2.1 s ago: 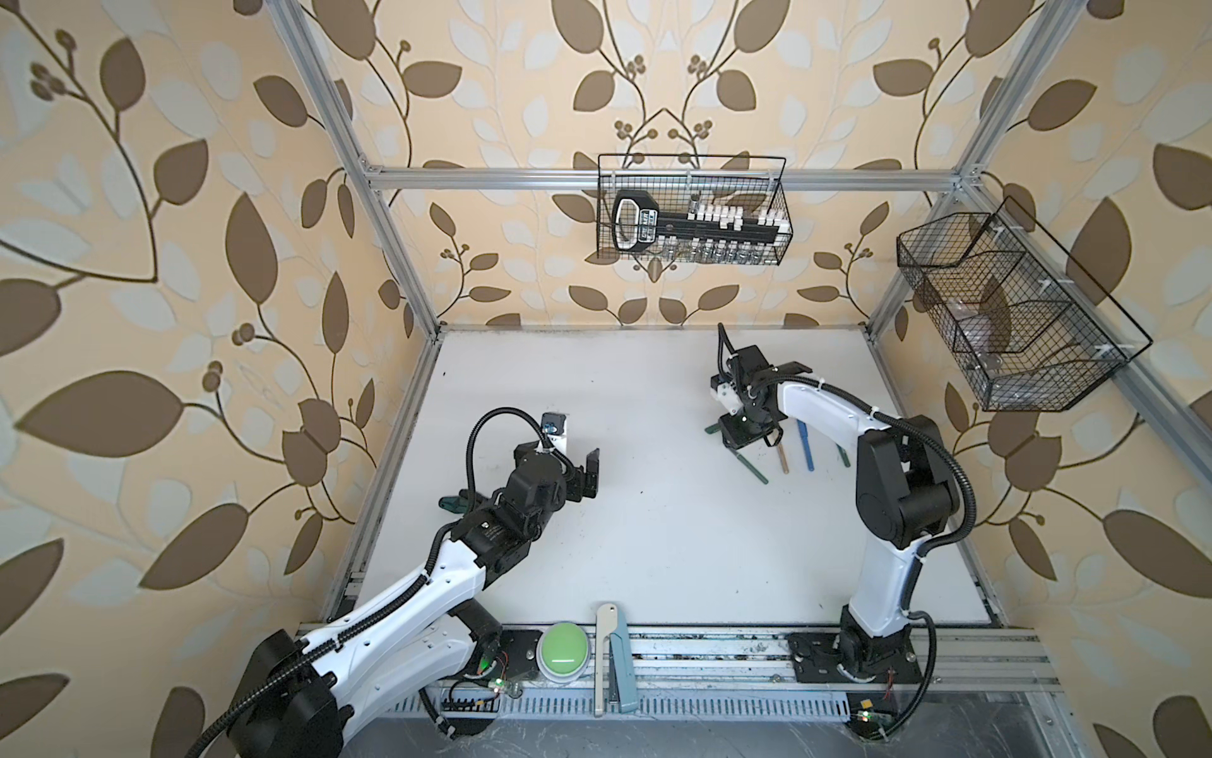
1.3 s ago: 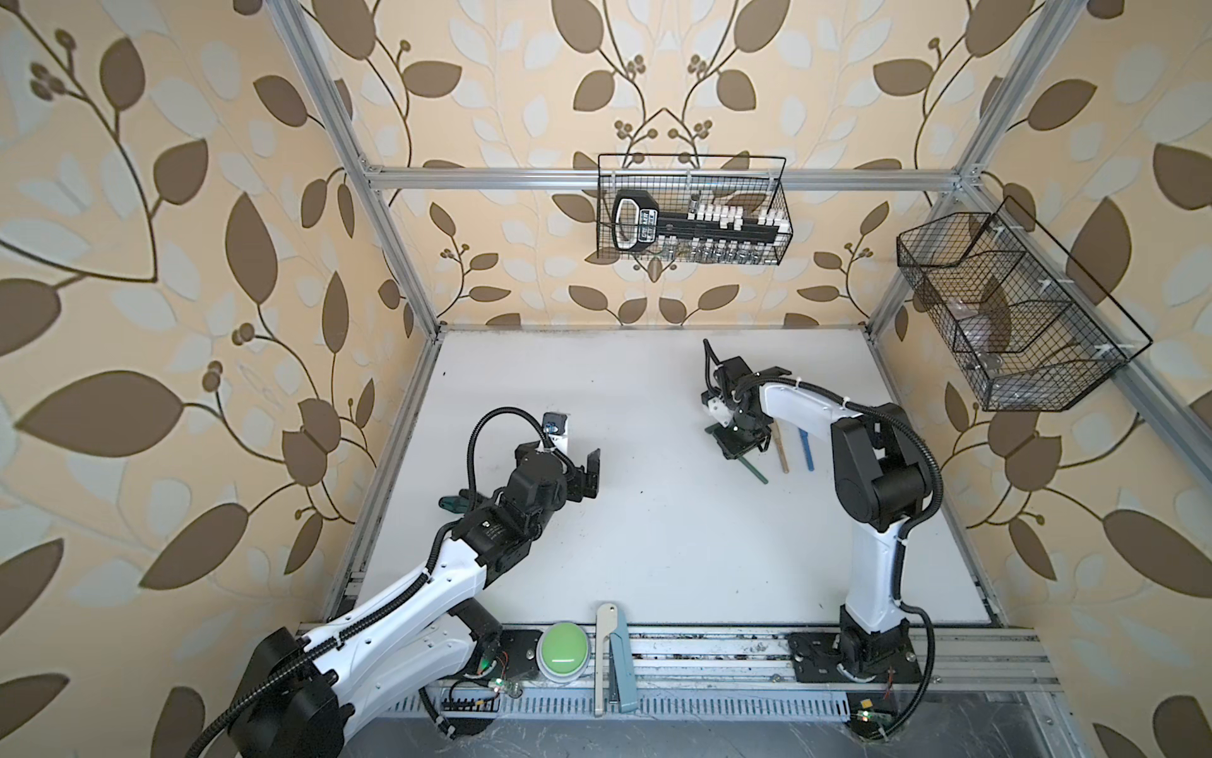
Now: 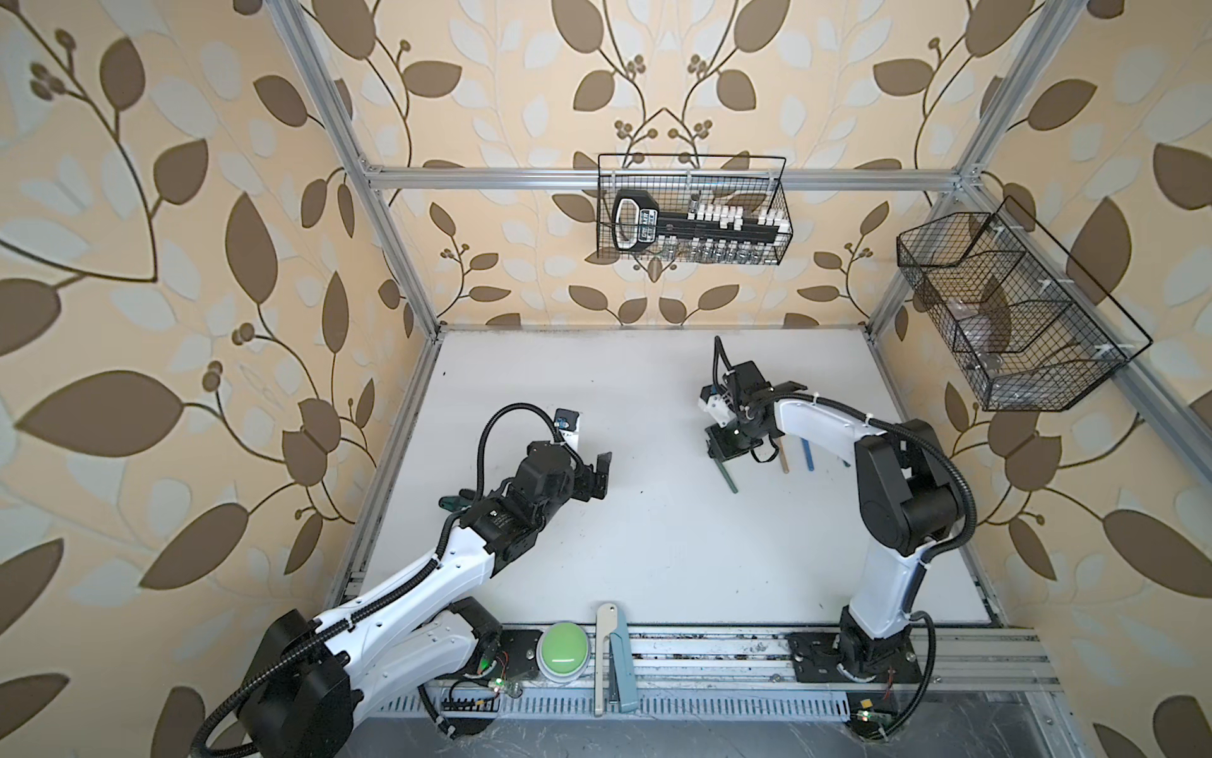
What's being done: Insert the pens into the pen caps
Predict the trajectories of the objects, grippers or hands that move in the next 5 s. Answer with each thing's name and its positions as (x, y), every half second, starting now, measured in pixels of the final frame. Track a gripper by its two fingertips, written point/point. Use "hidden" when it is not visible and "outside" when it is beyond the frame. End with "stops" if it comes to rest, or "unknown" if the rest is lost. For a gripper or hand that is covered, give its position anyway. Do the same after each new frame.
green pen: (723, 468) (689, 458) (676, 452) (672, 449) (672, 449) (669, 449) (651, 444) (640, 444) stops
left gripper: (610, 455)/(547, 443) (656, 473)/(622, 461) (677, 470)/(655, 460) (686, 462)/(669, 453) (683, 462)/(669, 454) (678, 464)/(670, 459) (658, 459)/(649, 454) (646, 458)/(636, 453) stops
right gripper: (712, 457)/(720, 453) (684, 445)/(685, 439) (674, 439)/(674, 432) (672, 436)/(672, 428) (672, 436)/(672, 428) (670, 436)/(672, 428) (703, 440)/(708, 428) (713, 436)/(723, 423) (695, 428)/(707, 415) (676, 421)/(686, 407) (681, 434)/(690, 419)

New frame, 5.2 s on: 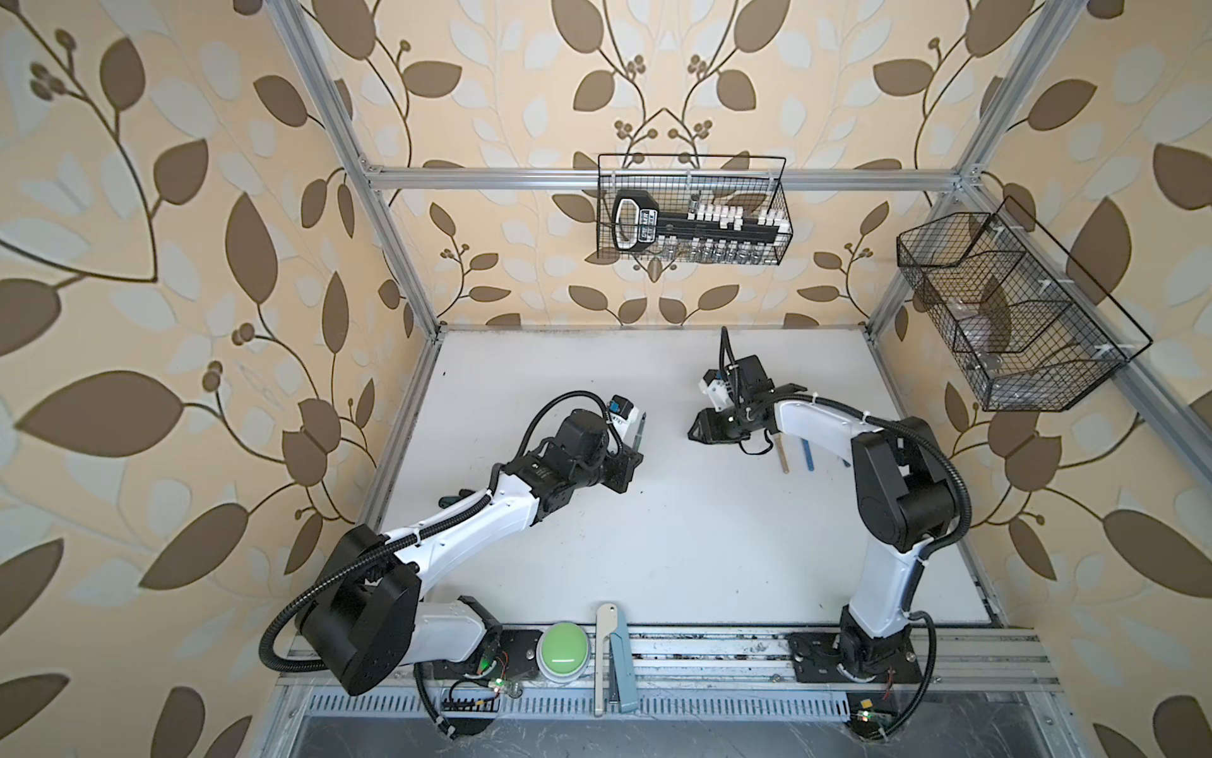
green pen cap: hidden (704, 430) (703, 430) (703, 430) (704, 431) (711, 435) (704, 425) (694, 411) (684, 397) (673, 384) (657, 381)
right gripper: (689, 438)/(697, 423) (696, 432)/(707, 424) (699, 426)/(708, 424) (697, 428)/(707, 427) (697, 431)/(708, 429) (705, 437)/(714, 435) (700, 427)/(707, 423) (692, 414)/(697, 407) (683, 401)/(686, 392) (673, 386)/(675, 376) (657, 384)/(659, 375)

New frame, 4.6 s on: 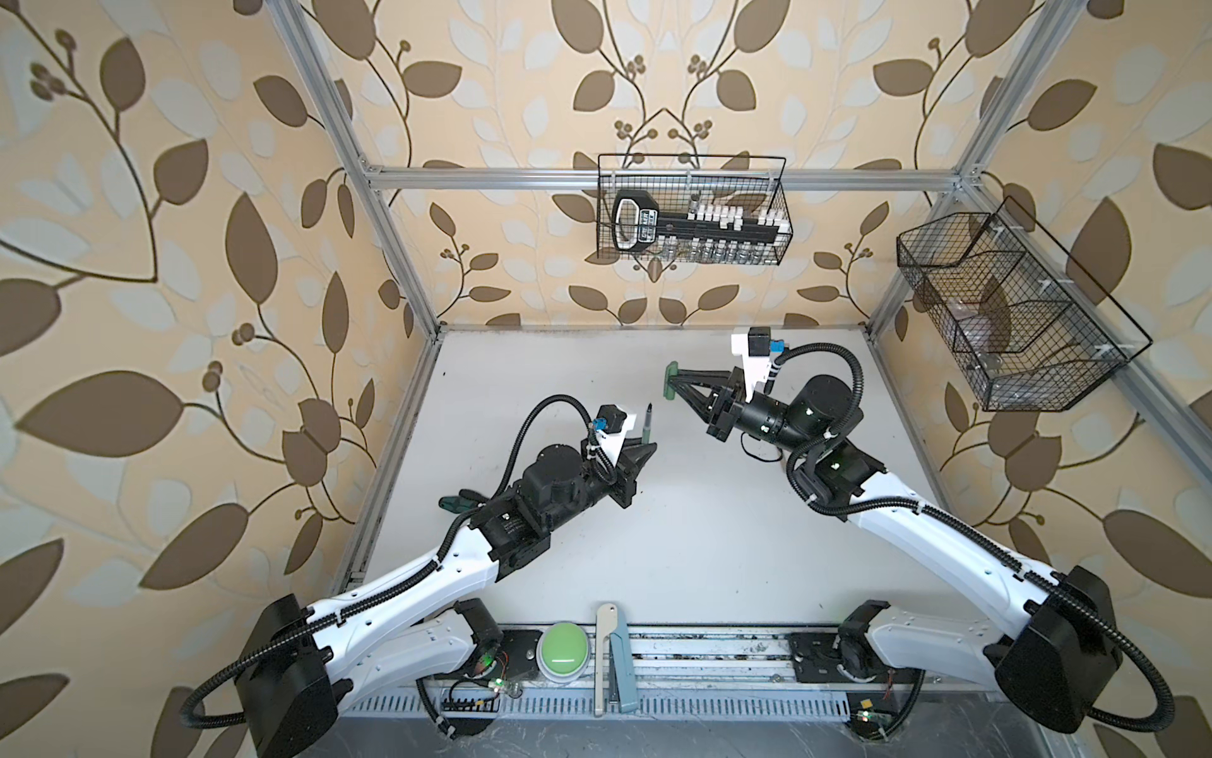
green pen cap: (670, 381) (653, 381) (646, 383) (644, 388) (642, 390) (640, 395) (643, 401) stops
right gripper: (670, 383)/(672, 373) (653, 385)/(655, 375) (646, 385)/(648, 377) (644, 390)/(646, 381) (642, 392)/(644, 385) (640, 397)/(642, 389) (641, 402)/(643, 393) (644, 406)/(648, 396) stops

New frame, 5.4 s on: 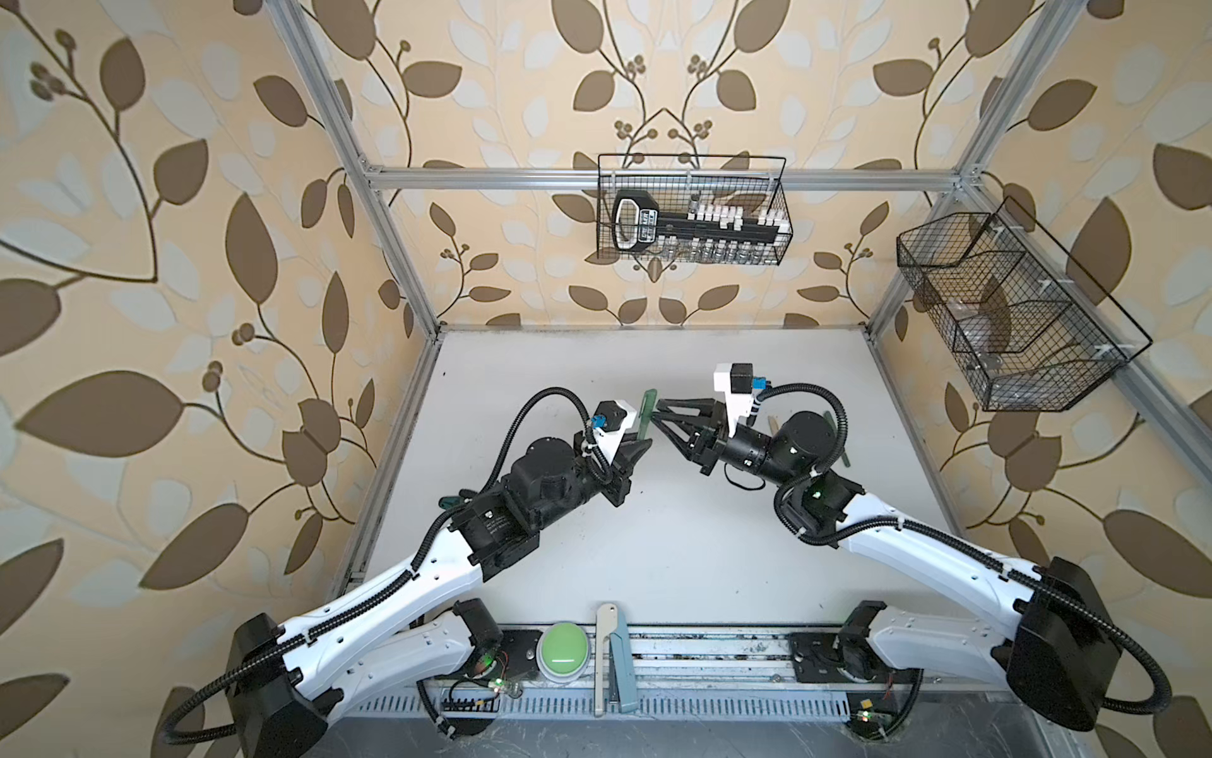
green pen: (638, 438) (640, 438) (644, 442) (645, 443) (644, 442) (646, 438) (648, 426) (648, 385) (660, 425) stops
green pen cap: (648, 406) (650, 407) (655, 411) (657, 413) (656, 412) (658, 408) (660, 397) (656, 355) (666, 395) stops
left gripper: (651, 443)/(638, 438) (651, 443)/(640, 438) (655, 449)/(642, 443) (657, 451)/(643, 445) (656, 450)/(642, 444) (655, 445)/(643, 439) (656, 432)/(644, 426) (659, 393)/(646, 387) (670, 435)/(658, 429) (675, 438)/(663, 432) (678, 440)/(667, 434)
right gripper: (651, 417)/(659, 402) (665, 404)/(674, 381) (653, 421)/(657, 396) (653, 419)/(657, 398) (652, 410)/(654, 398) (654, 405)/(656, 396) (659, 407)/(661, 398) (666, 432)/(672, 416) (691, 410)/(700, 386) (679, 402)/(685, 385) (670, 399)/(674, 387)

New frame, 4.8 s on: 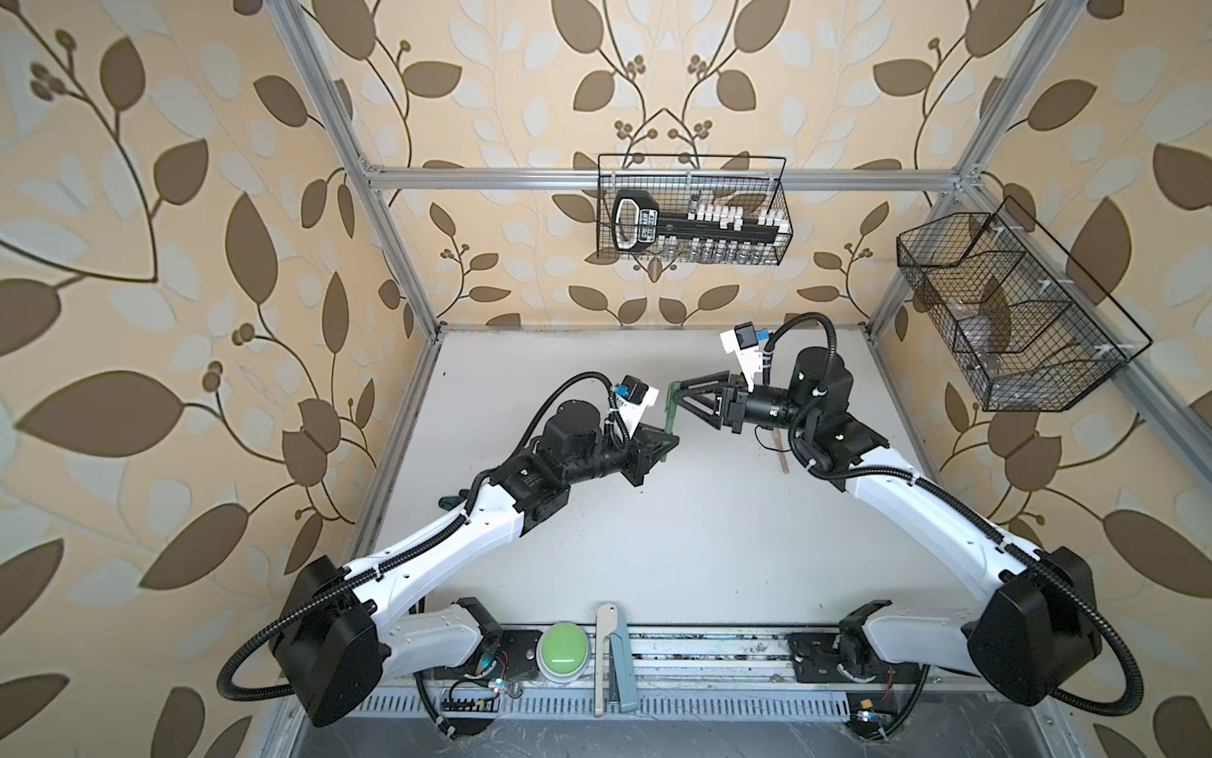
green pen: (669, 426) (669, 428) (670, 428) (672, 428) (674, 431) (690, 430) (721, 424) (739, 427) (747, 439) (755, 449) (759, 449)
green pen cap: (672, 398) (672, 399) (674, 400) (678, 402) (682, 407) (699, 406) (727, 401) (742, 405) (745, 417) (749, 428) (754, 428)
left gripper: (678, 440)/(667, 434) (679, 440)/(667, 433) (682, 436)/(668, 428) (686, 433)/(671, 424) (687, 437)/(671, 425) (658, 431)/(629, 421) (603, 413)/(553, 412) (570, 410)/(509, 414) (556, 418)/(495, 426) (539, 424)/(479, 436) (517, 428)/(459, 443)
right gripper: (672, 398)/(676, 385) (667, 400)/(670, 391) (667, 402)/(669, 394) (672, 404)/(673, 395) (676, 410)/(679, 399) (693, 410)/(697, 399) (722, 403)/(727, 394) (736, 405)/(743, 399) (737, 416)/(747, 410) (742, 424)/(751, 417) (771, 428)/(785, 411)

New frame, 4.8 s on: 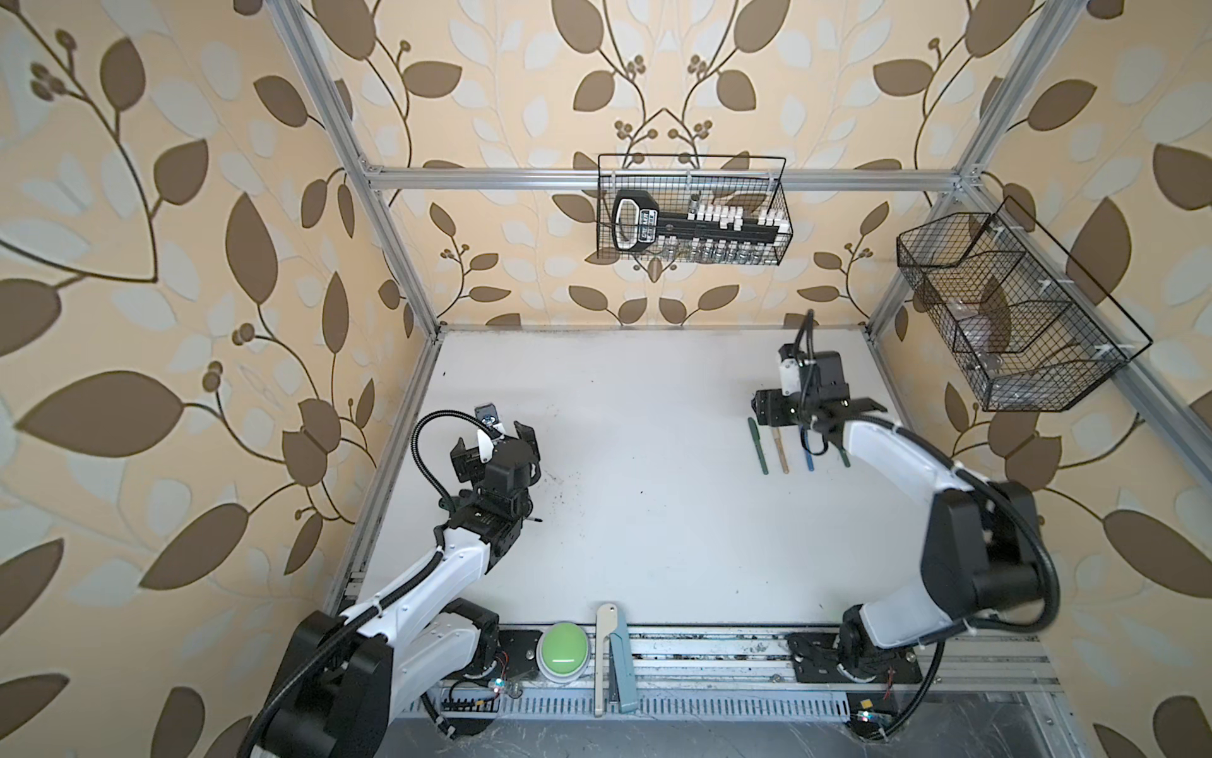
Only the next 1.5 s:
right gripper: (759, 421)/(757, 396) (793, 443)/(839, 440) stops

